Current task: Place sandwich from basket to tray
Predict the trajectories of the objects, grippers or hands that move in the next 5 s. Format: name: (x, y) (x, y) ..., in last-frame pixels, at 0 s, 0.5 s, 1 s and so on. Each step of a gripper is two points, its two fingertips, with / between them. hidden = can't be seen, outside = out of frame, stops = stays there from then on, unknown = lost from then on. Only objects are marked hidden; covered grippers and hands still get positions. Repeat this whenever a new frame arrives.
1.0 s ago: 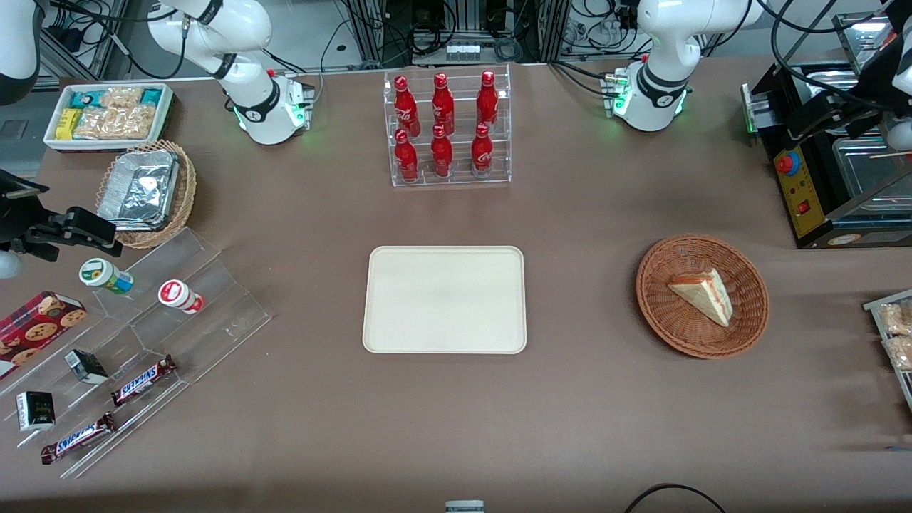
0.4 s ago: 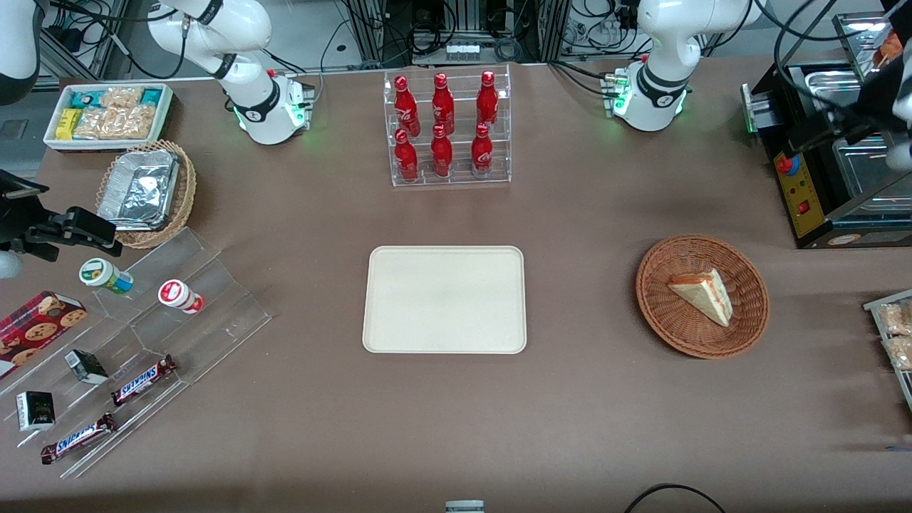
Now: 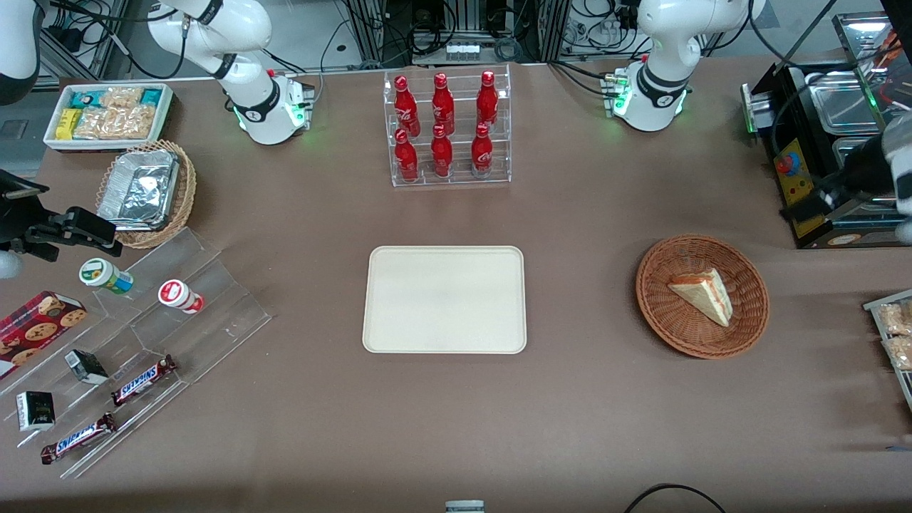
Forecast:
triangular sandwich: (704, 295) (704, 295) (704, 295) (704, 295) (704, 295) (704, 295) (704, 296) (675, 285) (645, 272) (546, 288) (500, 287)
gripper: (786, 214)/(826, 184) (759, 275)/(778, 236) (731, 312)/(746, 275) (709, 316)/(724, 280) (706, 307)/(721, 272) (700, 301)/(714, 268) (702, 291)/(707, 279) (714, 266)/(720, 258) (645, 251)/(651, 247) (540, 260)/(546, 258) (493, 260)/(499, 258)

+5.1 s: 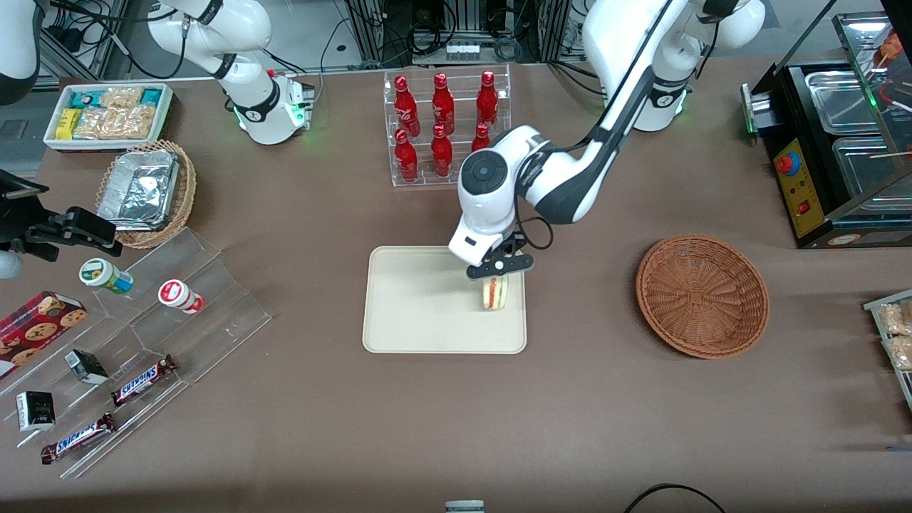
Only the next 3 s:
gripper: (492, 261)/(499, 260) (486, 274)/(492, 273) (480, 283)/(497, 280) (506, 296)/(550, 279) (599, 269)/(645, 242) (683, 210)/(733, 188) (744, 168)/(799, 153)

